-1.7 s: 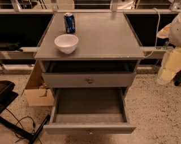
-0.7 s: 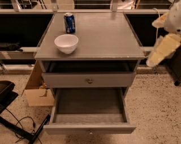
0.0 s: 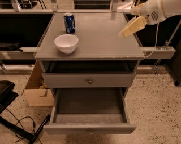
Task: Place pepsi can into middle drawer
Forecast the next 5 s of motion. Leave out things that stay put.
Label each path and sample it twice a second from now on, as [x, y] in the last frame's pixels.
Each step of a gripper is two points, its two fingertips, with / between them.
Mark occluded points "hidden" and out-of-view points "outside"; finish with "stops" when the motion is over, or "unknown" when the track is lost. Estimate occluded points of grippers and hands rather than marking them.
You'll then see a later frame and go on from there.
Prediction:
robot gripper with yellow fingers: [120, 36]/[131, 11] [112, 30]/[123, 8] [103, 26]/[115, 7] [94, 22]/[108, 6] [85, 19]/[100, 6] [75, 18]/[90, 7] [65, 19]/[80, 8] [61, 21]/[73, 10] [61, 22]/[72, 11] [61, 22]/[70, 11] [62, 20]/[70, 12]

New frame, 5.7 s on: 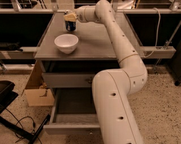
blue pepsi can: [70, 21] [76, 13] [83, 6] [89, 7] [94, 31] [97, 60] [96, 77] [95, 80] [93, 88] [95, 98] [98, 106]
robot gripper with yellow fingers: [64, 17]/[69, 12] [69, 7]/[74, 3] [77, 2]/[83, 0] [83, 2]/[91, 0] [89, 27]/[98, 19] [92, 58]/[101, 48] [90, 76]/[99, 66] [90, 79]/[98, 70] [89, 88]/[97, 79] [91, 99]/[98, 89] [95, 107]/[101, 98]

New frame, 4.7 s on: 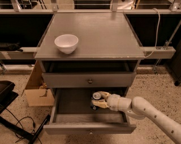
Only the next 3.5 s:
blue pepsi can: [96, 101] [99, 107] [100, 109] [100, 109] [101, 111] stops
robot gripper with yellow fingers: [92, 102]/[98, 93] [95, 108]/[101, 99] [96, 109]/[102, 100] [96, 111]/[103, 99] [96, 117]/[107, 96] [97, 117]/[108, 95] [102, 118]/[112, 94] [111, 118]/[119, 92]

